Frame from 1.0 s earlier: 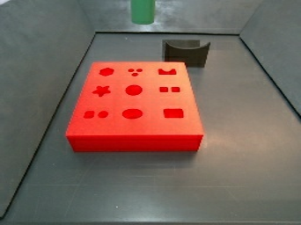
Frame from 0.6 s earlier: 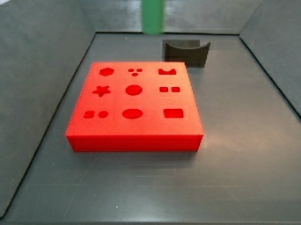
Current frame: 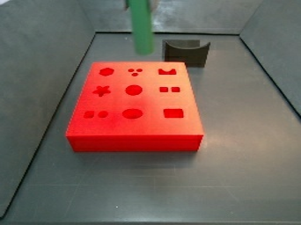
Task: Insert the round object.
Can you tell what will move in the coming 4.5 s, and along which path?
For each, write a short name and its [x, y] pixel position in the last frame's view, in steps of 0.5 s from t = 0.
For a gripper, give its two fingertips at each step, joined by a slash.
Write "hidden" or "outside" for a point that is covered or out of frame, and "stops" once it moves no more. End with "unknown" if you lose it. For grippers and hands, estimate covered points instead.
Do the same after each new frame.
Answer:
green cylinder: [141, 20] [127, 39] [136, 50] [132, 57] [129, 64] [129, 68] [133, 72] [133, 78] [132, 84] [132, 88]
gripper: [152, 7]/[128, 7] [137, 31]/[116, 30] [148, 45]/[127, 45] [141, 52]/[121, 51] [138, 60]/[119, 59] [138, 62]/[119, 61] [142, 68]/[123, 67] [141, 76]/[123, 74] [142, 83]/[124, 82] [140, 84]/[122, 84]

